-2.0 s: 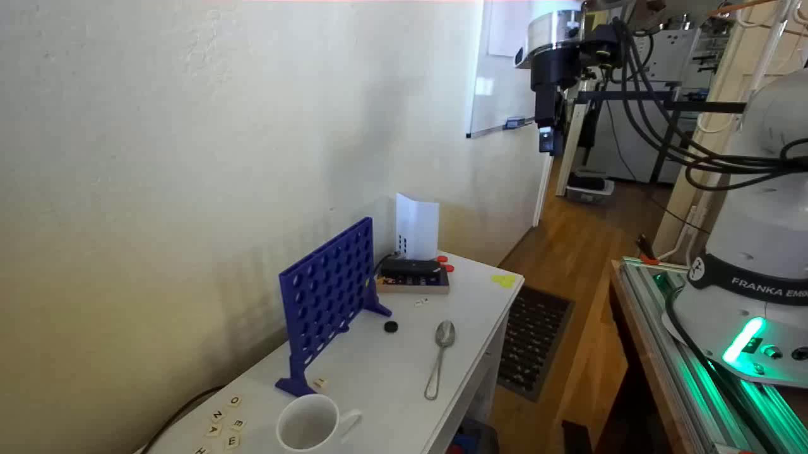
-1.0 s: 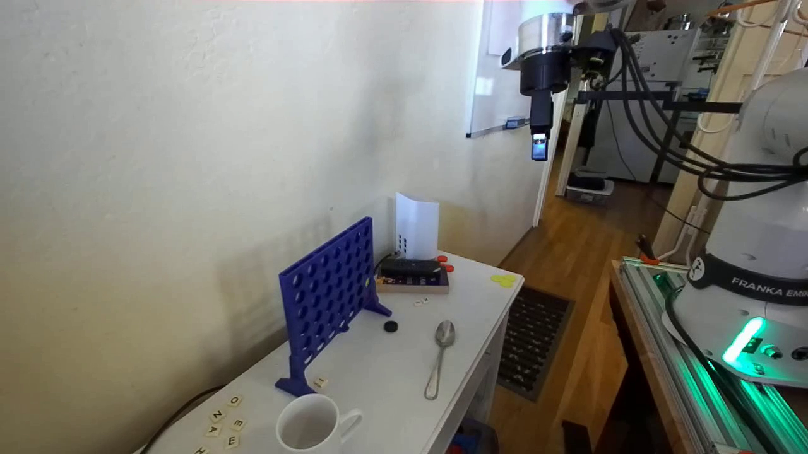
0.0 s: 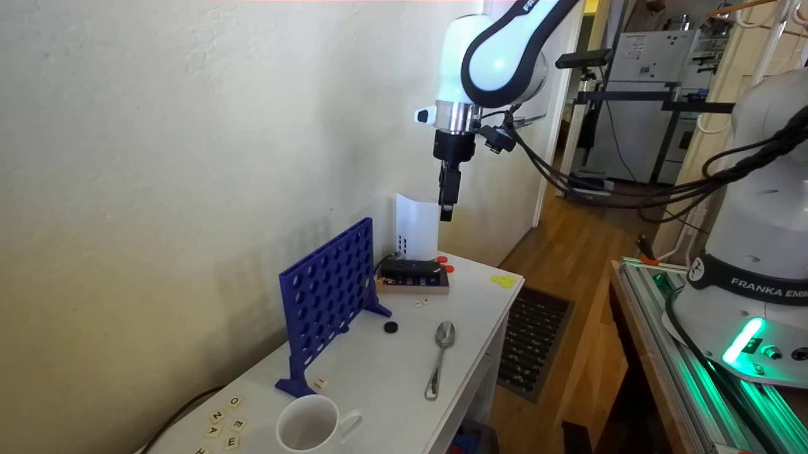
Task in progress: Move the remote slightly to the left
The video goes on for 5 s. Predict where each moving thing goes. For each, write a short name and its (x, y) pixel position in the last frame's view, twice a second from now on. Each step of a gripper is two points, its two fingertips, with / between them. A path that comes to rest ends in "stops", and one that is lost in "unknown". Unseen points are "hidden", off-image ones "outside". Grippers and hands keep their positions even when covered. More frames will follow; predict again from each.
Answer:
gripper: (443, 205)/(445, 220) (441, 207)/(442, 221) (425, 219)/(421, 233) (421, 228)/(418, 243) (432, 240)/(430, 254) (434, 243)/(428, 256) (435, 246)/(429, 259) (430, 254)/(422, 267) (426, 255)/(420, 268) (426, 258)/(422, 270) (429, 258)/(426, 272)

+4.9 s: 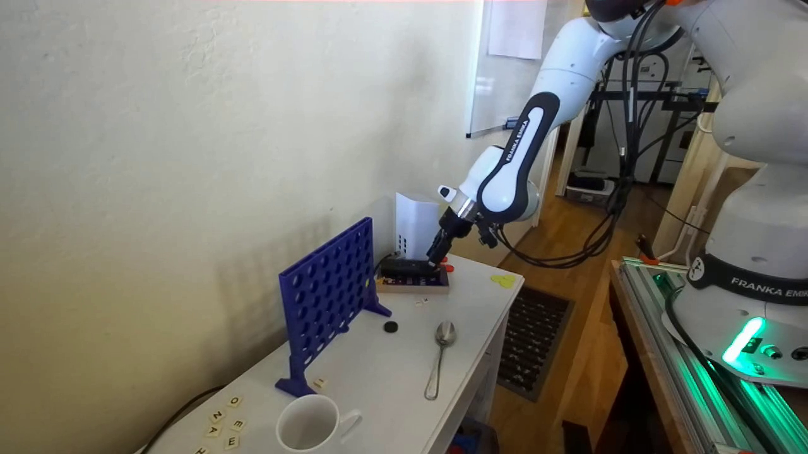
black remote control: (410, 267) (410, 267) (410, 268) (410, 269) (409, 269) (410, 270) (421, 269) (434, 282) (439, 306) (431, 330) (415, 351)
gripper: (429, 258)/(426, 271) (431, 258)/(427, 272) (432, 261)/(428, 276) (428, 264)/(424, 280) (424, 267)/(421, 278) (425, 268)/(421, 278) (437, 263)/(437, 273) (450, 269)/(457, 279) (451, 300)/(469, 309) (447, 307)/(466, 317) (431, 336)/(456, 348)

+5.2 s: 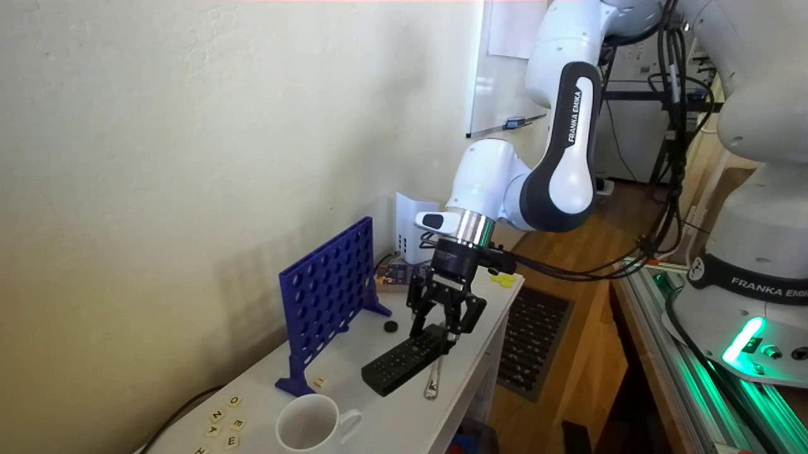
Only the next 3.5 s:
black remote control: (408, 359) (384, 345) (384, 362) (380, 371) (376, 381) stops
gripper: (416, 339)/(440, 353) (393, 326)/(414, 342) (391, 339)/(413, 356) (389, 352)/(411, 368) (385, 359)/(407, 375) (380, 347)/(415, 371) (401, 287)/(430, 309) (440, 244)/(459, 265)

